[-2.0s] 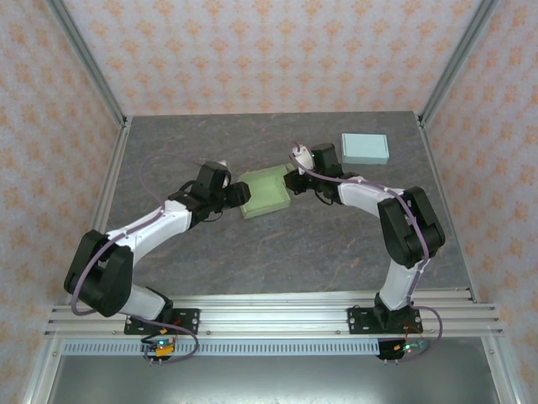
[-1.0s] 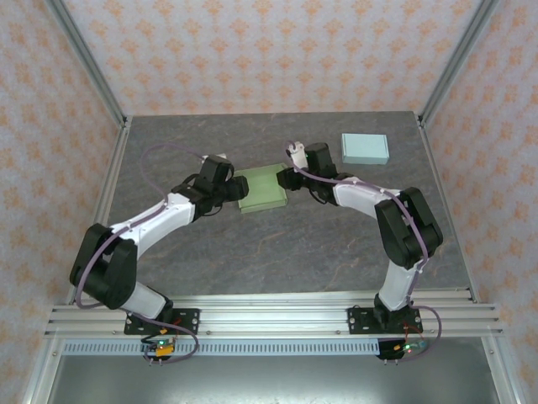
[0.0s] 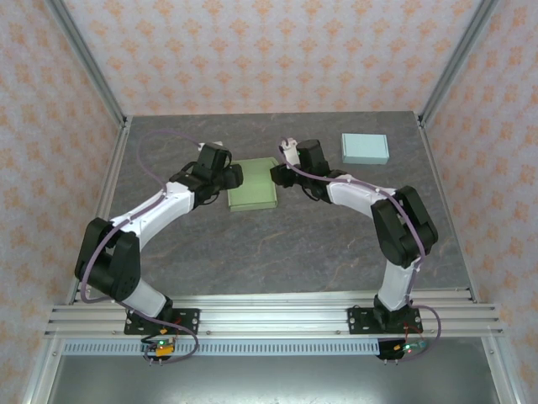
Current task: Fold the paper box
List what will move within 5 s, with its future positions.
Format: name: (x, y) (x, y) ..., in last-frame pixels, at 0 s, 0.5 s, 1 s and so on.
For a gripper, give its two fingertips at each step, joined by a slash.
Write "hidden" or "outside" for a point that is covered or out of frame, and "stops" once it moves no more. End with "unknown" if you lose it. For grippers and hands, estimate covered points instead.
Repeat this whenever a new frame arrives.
green paper box: (252, 183) (251, 183) (249, 183) (249, 186) (249, 190) (249, 193) (254, 196) stops
robot's left gripper: (218, 176)/(236, 173) (220, 179)/(231, 178) (224, 176)/(230, 175) (224, 187)/(230, 186) (228, 193)/(234, 191) (227, 193)/(236, 191) (216, 171)/(239, 161) (218, 182)/(232, 166) (229, 176)/(237, 163) (230, 182)/(239, 168) (231, 184)/(240, 171)
robot's right gripper: (272, 171)/(278, 168) (272, 174)/(275, 173) (270, 173)/(271, 173) (265, 178)/(265, 178) (254, 201)/(260, 197) (281, 196)/(290, 194) (288, 141)/(301, 156) (278, 162)/(288, 180) (273, 174)/(281, 190) (272, 175)/(279, 188) (269, 180)/(275, 191)

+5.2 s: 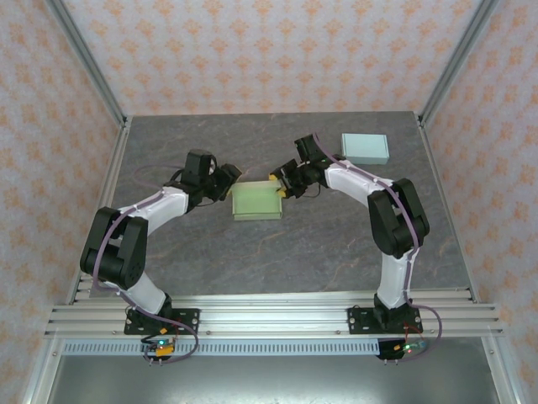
green paper box: (256, 200) (260, 203) (261, 204) (261, 204) (262, 205) (267, 206) (272, 205) (274, 203) (275, 200) (276, 201) (275, 205)
robot's left gripper: (233, 186)/(240, 175) (235, 198)/(241, 193) (235, 199)/(241, 196) (237, 197)/(243, 194) (232, 200)/(242, 195) (232, 211)/(243, 207) (235, 214)/(246, 210) (239, 209)/(253, 203) (250, 201)/(257, 198) (253, 204)/(258, 201) (249, 211)/(252, 209)
robot's right gripper: (271, 181)/(276, 191) (276, 188)/(284, 198) (287, 196)/(302, 203) (285, 192)/(299, 197) (284, 203)/(300, 205) (283, 199)/(298, 201) (291, 191)/(305, 192) (289, 202)/(305, 201) (298, 200)/(315, 195) (296, 218)/(304, 200) (305, 216)/(312, 196)

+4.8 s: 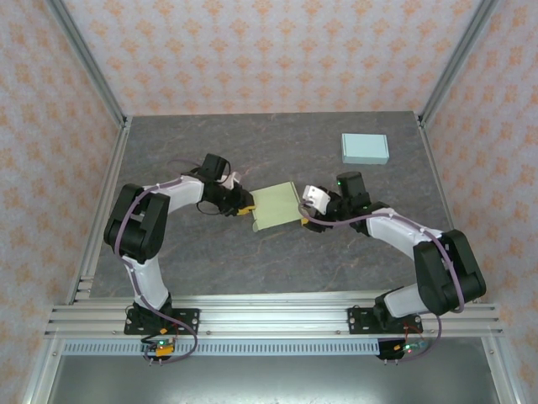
green paper box: (276, 205) (273, 205) (272, 203) (274, 201) (277, 208) (281, 218) (285, 210) (290, 214) stops
robot's left gripper: (251, 210)/(254, 207) (247, 212)/(250, 210) (245, 213)/(249, 211) (222, 188)/(238, 186) (245, 210)/(260, 232) (262, 220)/(271, 242) (268, 214)/(273, 225) (275, 216)/(278, 226) (274, 216)/(278, 229) (274, 213)/(278, 226) (273, 208)/(278, 221)
robot's right gripper: (303, 219)/(310, 199) (295, 177)/(309, 169) (280, 193)/(290, 199) (281, 187)/(286, 196) (290, 210)/(296, 220) (292, 210)/(297, 221) (293, 202)/(302, 220) (328, 190)/(343, 194) (313, 200)/(321, 196) (313, 202)/(314, 201) (313, 198)/(313, 198)

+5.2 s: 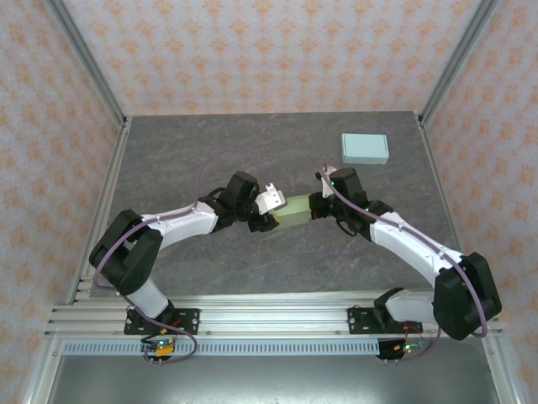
green paper box: (290, 212) (289, 210) (291, 205) (293, 198) (295, 201) (297, 200) (297, 201) (299, 203) (301, 205) (300, 206) (294, 200)
robot's left gripper: (273, 206)/(278, 220) (262, 193)/(275, 211) (248, 196)/(264, 206) (261, 187)/(269, 191) (270, 192)/(275, 196) (274, 188)/(274, 188) (276, 185)/(276, 185) (277, 187)/(277, 187) (280, 189)/(280, 189) (276, 190)/(282, 194) (266, 186)/(281, 192)
robot's right gripper: (311, 199)/(311, 199) (316, 203)/(316, 203) (318, 199)/(318, 199) (321, 197)/(321, 197) (321, 197)/(321, 197) (323, 196)/(323, 196) (323, 196)/(323, 196) (321, 196)/(325, 197) (312, 200)/(333, 189) (303, 206)/(307, 197) (300, 203)/(304, 194)

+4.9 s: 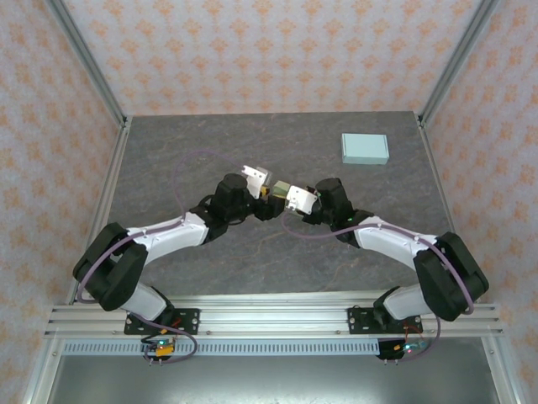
green paper box: (294, 200) (294, 199) (295, 199) (295, 199) (295, 198) (294, 201) (292, 206) (290, 211) (280, 199) stops
robot's left gripper: (269, 190)/(284, 198) (273, 184)/(284, 187) (274, 183)/(283, 185) (273, 183)/(282, 185) (270, 181)/(282, 183) (267, 186)/(278, 187) (249, 169)/(266, 175) (252, 185)/(267, 186) (258, 192)/(270, 189) (227, 181)/(248, 177) (166, 190)/(199, 190)
robot's right gripper: (300, 203)/(304, 194) (300, 203)/(304, 194) (307, 203)/(314, 190) (309, 210)/(314, 197) (309, 209)/(315, 195) (319, 175)/(332, 160) (341, 144)/(365, 139) (331, 199)/(338, 214) (296, 181)/(304, 194) (308, 171)/(329, 186) (370, 176)/(401, 185)

